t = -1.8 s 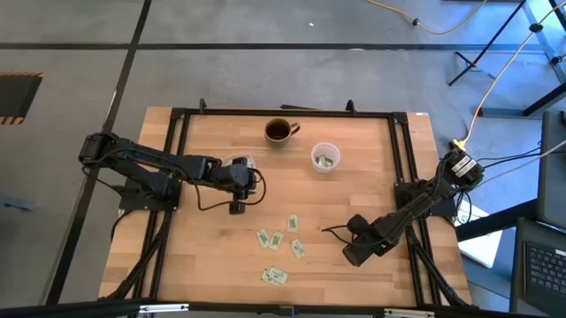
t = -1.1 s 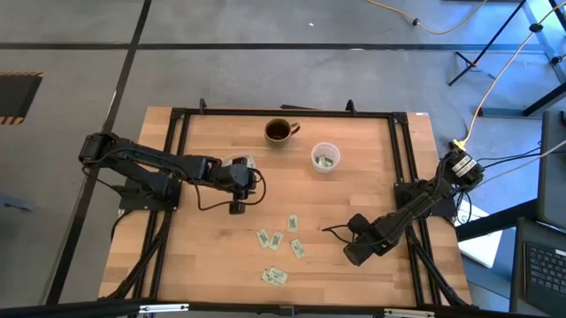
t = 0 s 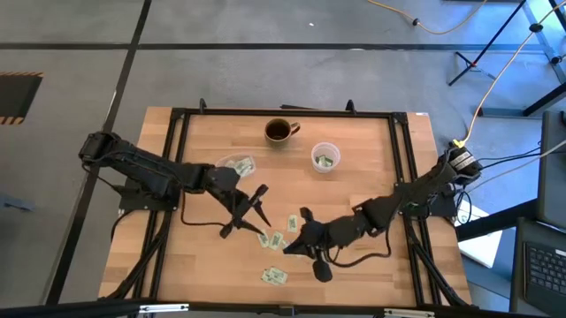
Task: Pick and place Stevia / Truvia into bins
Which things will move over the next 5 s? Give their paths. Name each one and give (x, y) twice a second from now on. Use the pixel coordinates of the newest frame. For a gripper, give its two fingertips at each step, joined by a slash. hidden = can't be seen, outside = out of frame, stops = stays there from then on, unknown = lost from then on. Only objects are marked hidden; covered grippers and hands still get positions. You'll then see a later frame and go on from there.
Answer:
green sweetener packet: (285, 246) (280, 241) (275, 235) (270, 229) (267, 212) (247, 170) (242, 170) (241, 170) (241, 169) (241, 169) hidden
robot's left gripper: (270, 226)/(264, 233) (273, 226)/(266, 234) (271, 227)/(267, 232) (270, 229)/(270, 229) (264, 212)/(264, 212) (238, 169)/(238, 169) (236, 171)/(236, 171) (235, 172)/(235, 172) (232, 164)/(233, 167) (247, 177)/(247, 180) (256, 221)/(254, 224)
robot's right gripper: (285, 253)/(285, 253) (273, 235)/(273, 235) (270, 229)/(270, 228) (271, 229)/(270, 229) (283, 223)/(282, 214) (297, 213)/(297, 204) (297, 213)/(297, 204) (297, 213)/(297, 204) (296, 213)/(298, 205) (300, 213)/(301, 205) (305, 214)/(307, 207)

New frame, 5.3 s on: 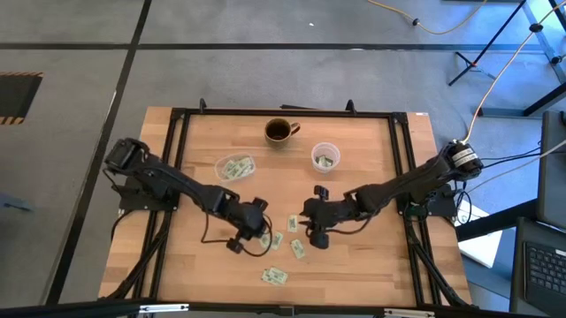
green sweetener packet: (263, 238) (263, 238) (265, 239) (264, 236) (258, 218) hidden hidden hidden hidden (235, 168) (235, 168)
robot's left gripper: (262, 232)/(260, 236) (261, 232)/(260, 235) (262, 234)/(260, 236) (260, 235)/(260, 235) (254, 226)/(254, 226) (243, 172)/(243, 172) (229, 168)/(229, 168) (228, 167)/(229, 170) (254, 174)/(255, 178) (273, 210)/(272, 214) (279, 237)/(277, 241)

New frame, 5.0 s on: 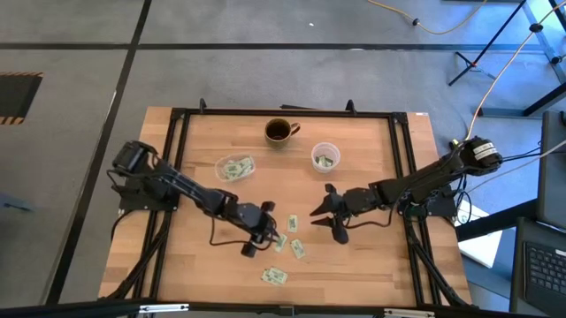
green sweetener packet: (279, 242) (279, 242) (279, 242) (280, 242) (279, 240) (277, 238) (253, 192) (245, 163) stops
robot's left gripper: (279, 237)/(277, 241) (279, 244)/(276, 251) (279, 243)/(277, 248) (277, 243)/(276, 247) (276, 244)/(276, 245) (275, 242)/(275, 242) (252, 196)/(252, 196) (238, 175)/(238, 175) (238, 169)/(238, 169) (241, 167)/(241, 169) (259, 203)/(258, 208)

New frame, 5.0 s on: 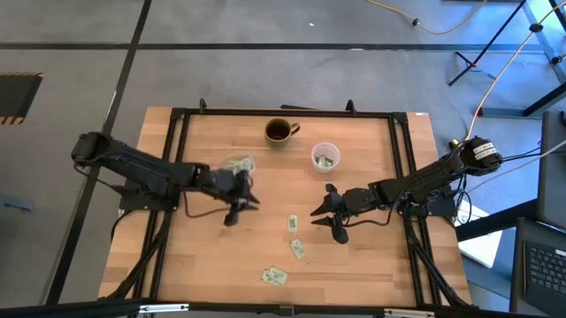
green sweetener packet: (293, 223) (293, 223) (293, 223) (293, 223) (292, 223) (282, 214) (260, 193) (243, 174) (242, 169) stops
robot's left gripper: (259, 203)/(258, 208) (281, 217)/(279, 222) (292, 223)/(291, 228) (291, 224)/(290, 229) (289, 226)/(289, 227) (284, 223)/(284, 223) (257, 191)/(257, 191) (235, 172)/(235, 172) stops
robot's right gripper: (312, 223)/(311, 216) (311, 223)/(311, 216) (312, 223)/(311, 216) (312, 223)/(311, 216) (312, 223)/(311, 216) (312, 223)/(311, 216) (312, 223)/(311, 216) (312, 223)/(311, 216) (306, 235)/(304, 228) (296, 251)/(295, 247) (298, 248)/(297, 245)

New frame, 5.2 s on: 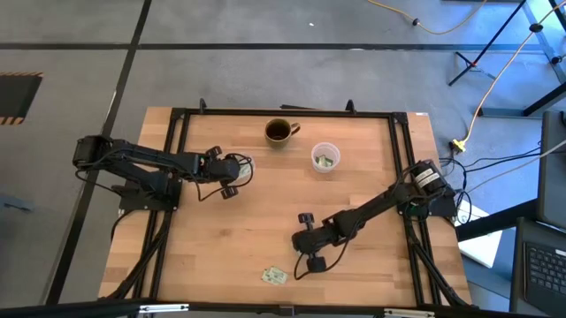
green sweetener packet: hidden hidden hidden hidden hidden hidden hidden (290, 247) (280, 255) (276, 250) (275, 246)
robot's left gripper: (233, 170)/(234, 174) (233, 170)/(234, 174) (233, 170)/(234, 174) (233, 171)/(235, 176) (233, 171)/(235, 176) (232, 171)/(234, 176) (239, 174)/(240, 179) (267, 196)/(266, 201) (278, 222)/(274, 231) (276, 233)/(272, 242) (275, 237)/(271, 245)
robot's right gripper: (298, 246)/(298, 245) (300, 246)/(300, 246) (303, 248)/(302, 244) (303, 245)/(303, 245) (305, 249)/(304, 243) (304, 246)/(304, 245) (302, 247)/(302, 247) (290, 252)/(290, 252) (279, 258)/(279, 258) (275, 252)/(275, 252) (274, 248)/(274, 248)

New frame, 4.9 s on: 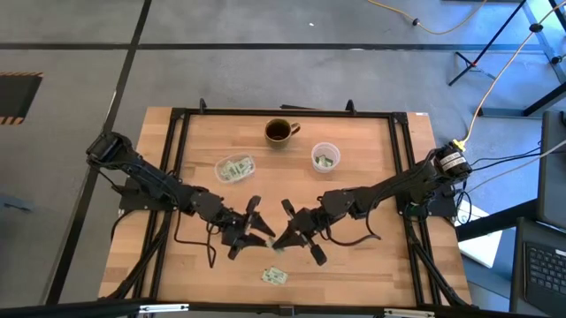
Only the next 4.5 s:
green sweetener packet: (275, 246) (275, 246) (274, 246) (268, 228) (261, 205) (247, 178) (245, 169) (244, 170) hidden (239, 169)
robot's left gripper: (275, 236)/(271, 245) (274, 239)/(272, 243) (272, 243)/(272, 243) (274, 233)/(274, 233) (258, 204)/(258, 205) (247, 177)/(247, 177) (239, 171)/(239, 171) (233, 169)/(234, 172) (239, 166)/(240, 171) (261, 209)/(259, 215)
robot's right gripper: (274, 248)/(274, 248) (274, 248)/(274, 248) (274, 249)/(274, 247) (281, 248)/(276, 237) (290, 230)/(288, 219) (289, 234)/(287, 223) (286, 237)/(285, 227) (287, 237)/(285, 227) (299, 233)/(298, 222) (324, 225)/(323, 214)

